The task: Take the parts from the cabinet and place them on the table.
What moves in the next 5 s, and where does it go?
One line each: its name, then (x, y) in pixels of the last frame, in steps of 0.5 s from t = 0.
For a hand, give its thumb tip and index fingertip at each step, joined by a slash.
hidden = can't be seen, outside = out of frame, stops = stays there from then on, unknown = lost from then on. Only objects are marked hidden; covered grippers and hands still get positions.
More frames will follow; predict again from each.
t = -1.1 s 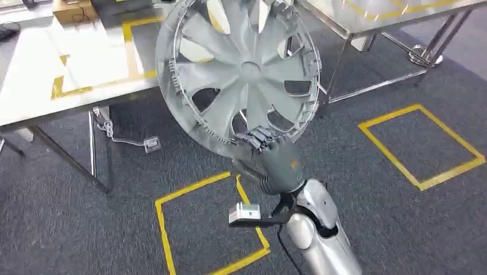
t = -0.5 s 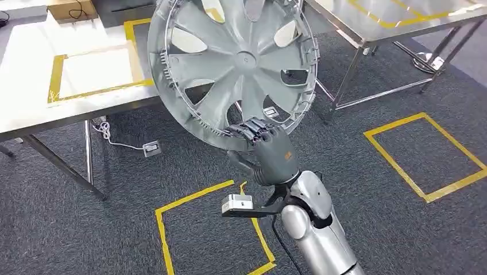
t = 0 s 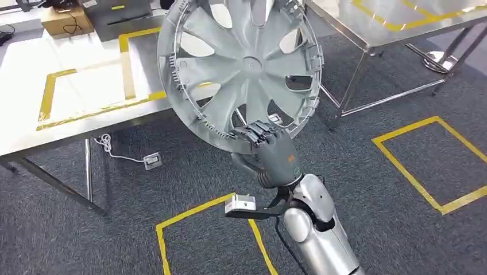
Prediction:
grey plastic hubcap: (241, 66) (242, 69) (243, 71) (241, 72) (222, 71) (189, 71) (180, 81) (180, 105) (189, 124) (186, 124) (202, 113)
right robot hand: (234, 151)/(231, 134) (235, 153)/(231, 136) (236, 154)/(233, 137) (235, 155)/(231, 137) (223, 152)/(215, 135) (196, 146)/(185, 128) (189, 142)/(175, 124) (182, 144)/(170, 110) (175, 152)/(170, 104) (179, 153)/(173, 104) (183, 153)/(182, 101)

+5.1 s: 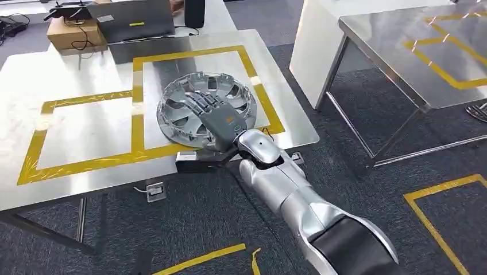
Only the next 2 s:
grey plastic hubcap: (206, 110) (210, 98) (227, 80) (230, 66) (228, 55)
right robot hand: (184, 153)/(184, 100) (187, 146)/(184, 95) (188, 139)/(187, 93) (191, 138)/(190, 95) (189, 144)/(188, 102)

